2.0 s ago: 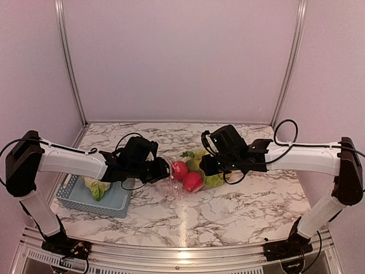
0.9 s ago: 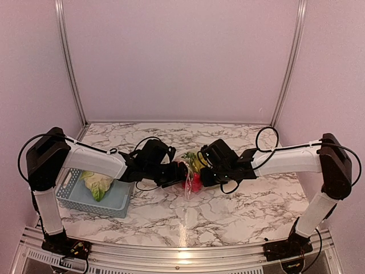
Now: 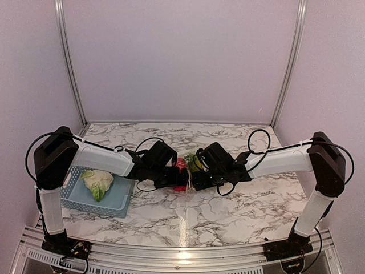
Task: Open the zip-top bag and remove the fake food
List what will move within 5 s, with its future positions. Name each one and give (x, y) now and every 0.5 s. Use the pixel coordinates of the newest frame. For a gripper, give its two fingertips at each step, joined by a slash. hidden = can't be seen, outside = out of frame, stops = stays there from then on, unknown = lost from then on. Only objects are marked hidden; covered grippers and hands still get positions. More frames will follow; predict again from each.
red fake tomato: (181, 181) (176, 179) (163, 172) (144, 169) (117, 173) (118, 177) (114, 178) (117, 189) stops
red fake apple: (179, 167) (180, 168) (181, 173) stops
robot's left gripper: (172, 184)/(190, 181) (171, 181)/(186, 179) (158, 175)/(174, 174) (132, 169)/(147, 164) (109, 177)/(123, 169) (113, 181)/(126, 174) (106, 178)/(119, 170) (102, 174)/(120, 163) (127, 168)/(146, 160) (158, 180)/(176, 174) (169, 179)/(179, 175)
robot's right gripper: (193, 182)/(209, 178) (194, 181)/(210, 177) (195, 179)/(211, 175) (194, 173)/(210, 170) (196, 165)/(213, 162) (196, 165)/(214, 162) (196, 165)/(214, 162) (197, 165)/(214, 162) (193, 159)/(209, 156) (186, 158)/(199, 155) (185, 160)/(196, 158)

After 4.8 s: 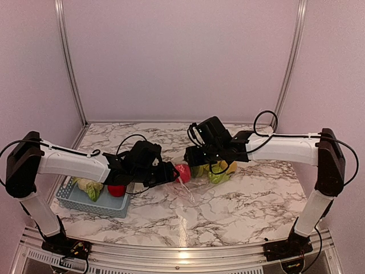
red fake apple: (182, 174) (182, 174) (182, 174) (182, 174) (180, 172) (179, 173) (179, 173) (179, 171) (174, 170) (161, 169) (125, 172)
green fake leaf sprig: (190, 158) (190, 158) (190, 158) (190, 159) (187, 159) (185, 159) (185, 159) (185, 159) (184, 160) stops
robot's left gripper: (165, 179)/(179, 174) (165, 178)/(176, 174) (167, 177)/(173, 175) (173, 176)/(180, 173) (171, 176)/(183, 173) (168, 174)/(185, 170) (169, 173)/(187, 170) (171, 172)/(184, 170) (165, 171)/(179, 169) (152, 171)/(166, 168) (115, 174)/(128, 168)
robot's right gripper: (185, 158)/(197, 156) (186, 159)/(196, 157) (186, 159)/(196, 157) (185, 162)/(193, 160) (185, 163)/(192, 161) (184, 163)/(192, 161) (185, 163)/(191, 161) (185, 163)/(192, 161) (186, 163)/(193, 161) (186, 162)/(194, 161) (187, 159)/(195, 157)

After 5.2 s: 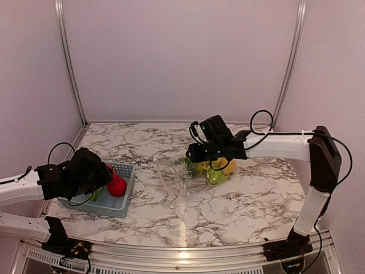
red fake apple: (108, 174) (104, 182) (103, 194) (102, 197) stops
green fake leaf sprig: (182, 162) (182, 162) (182, 162) (182, 162) (182, 162) (182, 161) (182, 160) (183, 160) (186, 160) (189, 161) (190, 162)
robot's left gripper: (100, 179)/(112, 171) (95, 188)/(107, 178) (91, 186)/(109, 172) (108, 173)/(127, 162) (150, 170)/(159, 167) (165, 174)/(168, 172) (173, 177)/(177, 175) (178, 176)/(182, 173) (180, 174)/(185, 172) stops
robot's right gripper: (187, 155)/(195, 154) (188, 153)/(196, 152) (189, 151)/(197, 150) (191, 150)/(199, 149) (200, 151)/(208, 150) (201, 155)/(208, 154) (200, 163)/(206, 162) (200, 157)/(207, 156) (198, 157)/(204, 155) (198, 158)/(203, 157) (202, 159)/(207, 157)

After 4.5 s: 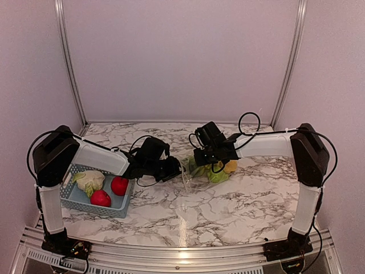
dark green fake mango: (196, 168) (196, 170) (196, 171) (195, 173) (193, 174) (193, 175) (193, 175) (193, 175) (190, 177) (185, 179) (182, 180)
robot's right gripper: (198, 158)/(203, 157) (202, 159)/(207, 158) (201, 159)/(206, 158) (197, 162)/(204, 160) (194, 164)/(204, 161) (199, 160)/(208, 157) (198, 165)/(205, 162) (193, 168)/(201, 164) (195, 169)/(200, 167) (194, 176)/(201, 173) (192, 178)/(201, 175)

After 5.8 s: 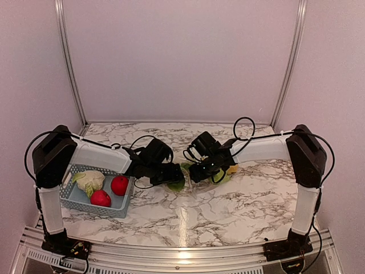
dark green fake mango: (176, 181) (177, 181) (177, 180) (174, 175) (160, 175) (130, 172) (111, 171) (109, 176) (110, 179) stops
robot's left gripper: (168, 180)/(183, 177) (168, 178)/(184, 177) (168, 180)/(185, 180) (169, 180)/(182, 181) (155, 175)/(169, 175) (126, 171)/(139, 167) (105, 173)/(116, 166) (98, 177)/(116, 168) (104, 166)/(123, 156) (149, 173)/(163, 168) (172, 176)/(179, 173)
robot's right gripper: (191, 177)/(202, 173) (193, 173)/(204, 169) (193, 171)/(204, 167) (194, 170)/(204, 166) (193, 168)/(204, 164) (194, 161)/(205, 159) (198, 158)/(210, 156) (202, 159)/(214, 157) (207, 153)/(219, 151) (213, 152)/(224, 151) (219, 163)/(227, 162)

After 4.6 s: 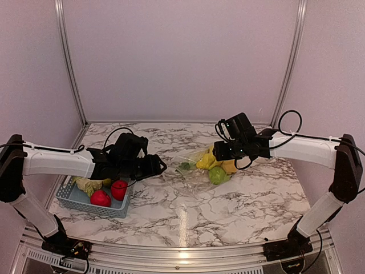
light green fake cabbage: (219, 175) (219, 175) (219, 175) (214, 175) (202, 177) (201, 177) (201, 176) (200, 176) (199, 176) stops
robot's left gripper: (153, 172)/(166, 167) (173, 176)/(179, 174) (181, 177)/(185, 175) (180, 182)/(184, 180) (180, 186)/(186, 184) (179, 186)/(186, 183) (180, 185)/(188, 182) (182, 183)/(189, 179) (179, 184)/(189, 180) stops
robot's right gripper: (213, 152)/(224, 151) (220, 165)/(228, 164) (222, 164)/(227, 164) (222, 168)/(224, 168) (213, 178)/(222, 176) (213, 172)/(221, 170) (207, 169)/(212, 168) (203, 169)/(208, 169) (200, 174)/(211, 172) (205, 168)/(211, 167) (199, 167)/(204, 166)

